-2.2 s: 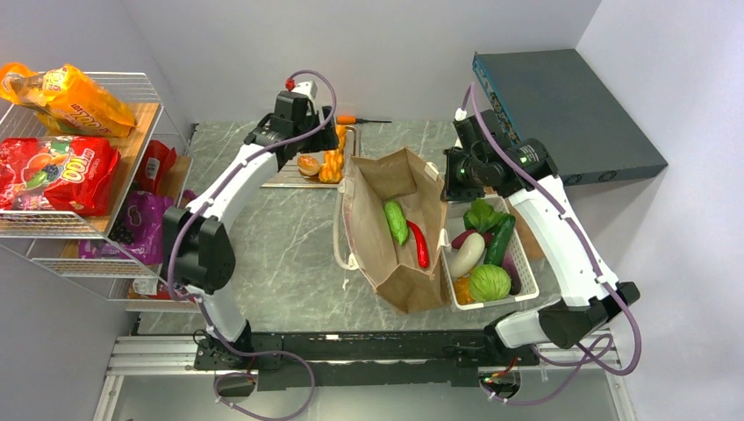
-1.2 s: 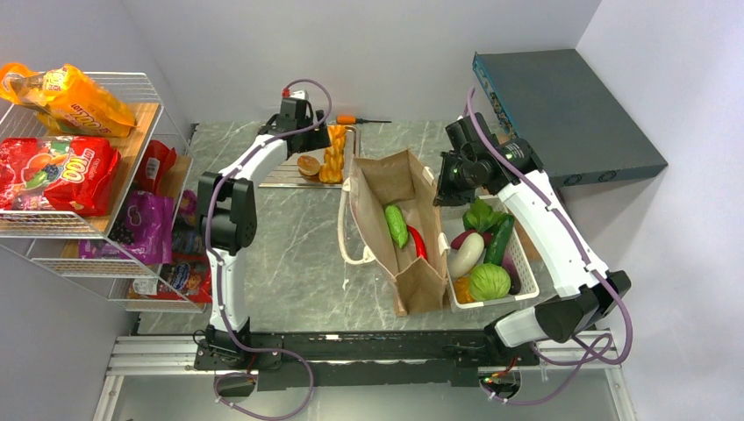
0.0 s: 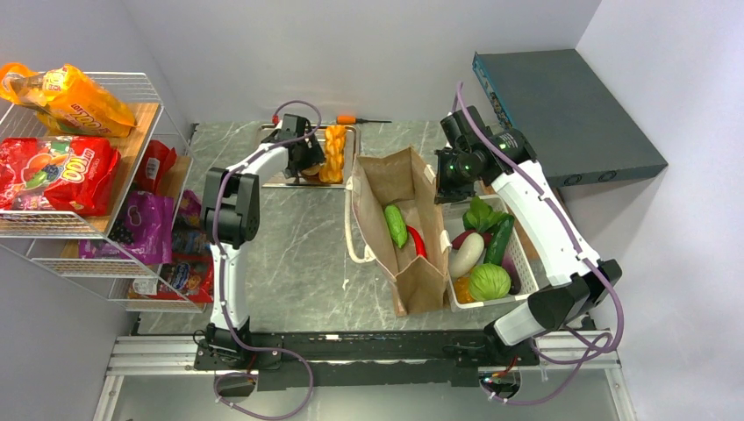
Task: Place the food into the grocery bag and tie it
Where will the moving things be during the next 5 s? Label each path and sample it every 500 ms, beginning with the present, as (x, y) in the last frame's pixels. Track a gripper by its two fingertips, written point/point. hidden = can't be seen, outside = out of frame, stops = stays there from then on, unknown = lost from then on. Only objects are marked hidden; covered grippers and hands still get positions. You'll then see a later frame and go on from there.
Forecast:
round bread bun: (309, 166) (310, 166) (310, 160) (309, 135) (307, 124) (313, 108) (330, 118) (348, 136) hidden hidden hidden
robot's left gripper: (298, 173)/(321, 163) (304, 169)/(319, 162) (304, 164)/(319, 157) (299, 138)/(316, 131) (299, 124)/(317, 117) (307, 114)/(323, 113) (329, 128)/(343, 128) (345, 144)/(361, 145) (347, 147)/(370, 150) (331, 137)/(359, 139) (316, 134)/(344, 128)
robot's right gripper: (438, 201)/(438, 201) (441, 200)/(442, 200) (439, 200)/(439, 200) (434, 199)/(435, 199) (431, 187)/(431, 187) (427, 187)/(427, 187) (425, 186)/(425, 186) (426, 188)/(426, 188) (429, 190)/(429, 190) (436, 193)/(436, 193) (443, 191)/(443, 191)

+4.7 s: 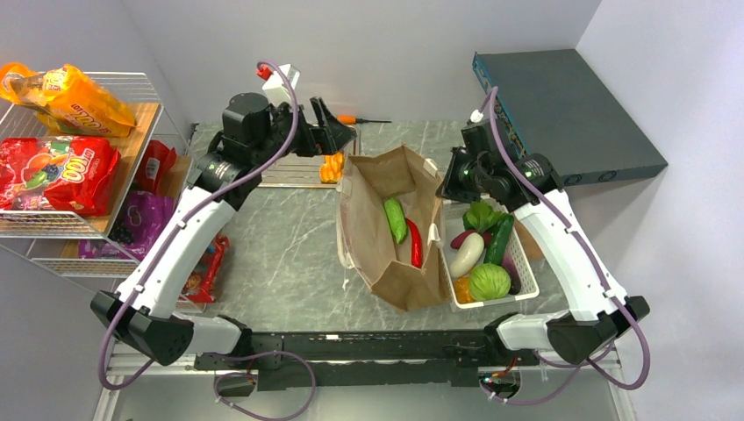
robot's left gripper: (324, 132)/(353, 132) (317, 135)/(345, 128) (319, 132)/(347, 125) (318, 128)/(348, 122) (308, 128)/(339, 127) (307, 139)/(336, 139) (313, 155)/(339, 153) (317, 167)/(342, 163) (326, 170)/(337, 167) stops
robot's right gripper: (439, 192)/(439, 192) (447, 194)/(447, 194) (449, 188)/(449, 188) (455, 185)/(455, 185) stops

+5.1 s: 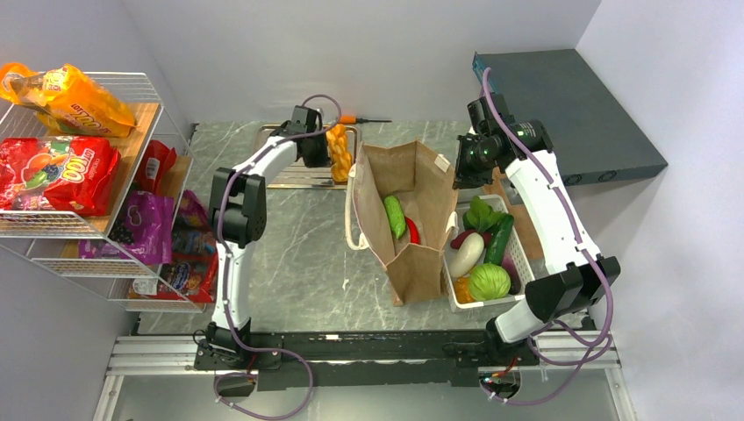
braided bread loaf: (339, 153) (339, 153) (339, 153) (339, 153) (339, 153) (335, 164) (331, 178) stops
robot's left gripper: (330, 166)/(330, 166) (325, 168)/(338, 165) (328, 178)/(338, 175) (335, 177)/(336, 177) (329, 174)/(329, 174) (320, 167)/(320, 167) (312, 201)/(316, 200) (303, 203)/(320, 198) (313, 210)/(323, 203) (319, 206)/(326, 199) (320, 206)/(326, 200)

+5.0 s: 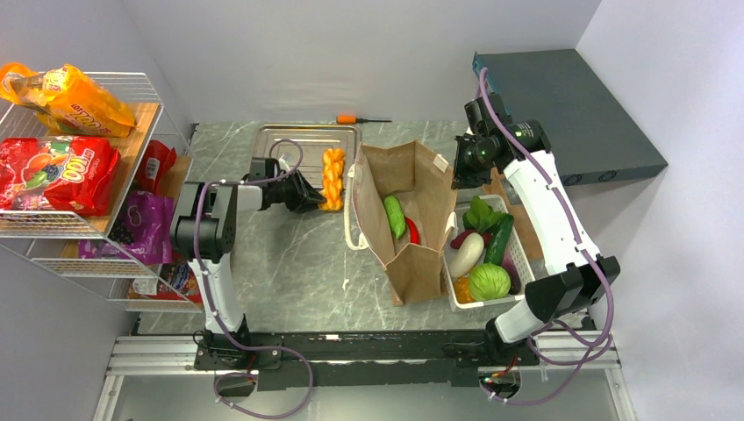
brown paper grocery bag: (403, 219) (403, 219) (402, 218) (399, 215) (394, 214) (394, 215) (397, 215) (398, 214) (395, 211) (395, 210) (382, 194)
braided bread loaf: (332, 179) (335, 177) (330, 135) (321, 118) (337, 118) (363, 158) (375, 187) (388, 223) (389, 227) (389, 227) (367, 213)
light green gourd: (395, 216) (395, 216) (395, 216) (394, 216) (393, 211) (393, 210) (394, 212) (396, 214) (396, 212) (396, 212) (374, 191)
red chili pepper: (414, 237) (414, 237) (414, 237) (413, 235) (412, 231) (412, 230) (412, 230) (414, 229) (412, 229) (412, 229) (389, 212)
robot's left gripper: (321, 205)/(326, 201) (323, 198)/(323, 198) (318, 159)/(318, 159) (310, 138)/(310, 138) (318, 145)/(318, 145) (346, 192)/(346, 192) (362, 215)/(363, 215) (369, 199)/(397, 195) (316, 206)/(347, 200) (347, 212)/(362, 209) (344, 189)/(344, 189)
robot's right gripper: (455, 186)/(455, 186) (455, 186)/(455, 186) (453, 185)/(453, 185) (444, 178)/(444, 178) (438, 173)/(438, 173) (434, 179)/(434, 179) (442, 182)/(442, 182) (449, 179)/(449, 179) (433, 172)/(433, 172) (430, 172)/(430, 172) (426, 169)/(426, 169)

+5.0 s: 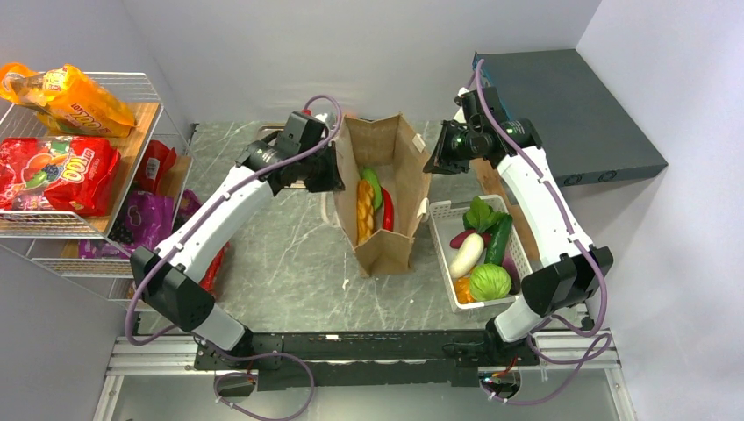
braided bread loaf: (365, 212) (383, 216) stops
light green gourd: (372, 190) (397, 201) stops
robot's left gripper: (342, 188)/(342, 188) (318, 187)/(346, 185) (288, 172)/(325, 170) (231, 143)/(276, 141) (192, 121)/(239, 119) (134, 115)/(179, 102) (80, 135)/(124, 110) (81, 113)/(117, 92) (52, 125)/(82, 100) (74, 113)/(93, 101) (93, 104)/(93, 104)
robot's right gripper: (426, 169)/(426, 169) (421, 165)/(421, 165) (409, 164)/(409, 164) (409, 163)/(409, 163) (408, 164)/(408, 164) (406, 164)/(406, 164) (402, 166)/(402, 166) (398, 171)/(398, 171) (396, 175)/(396, 175) stops

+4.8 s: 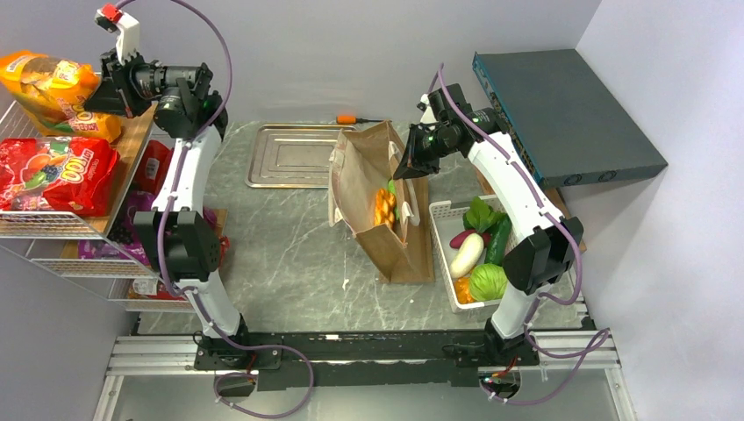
orange snack bag: (60, 97) (89, 98) (136, 94) (177, 93) (229, 110) (297, 137) (325, 126) (341, 119) (338, 117) (331, 125) (324, 135)
robot's left gripper: (86, 105)/(86, 105) (112, 107)/(112, 107) (159, 106)/(159, 106) (193, 101)/(193, 101) (226, 118)/(226, 118) (298, 150)/(298, 150) (321, 141)/(321, 141) (340, 129)/(341, 129) (338, 137)/(338, 137) (325, 150)/(325, 150) (327, 160)/(327, 160)
robot's right gripper: (395, 178)/(395, 178) (395, 178)/(395, 178) (400, 175)/(400, 175) (407, 181)/(407, 181) stops

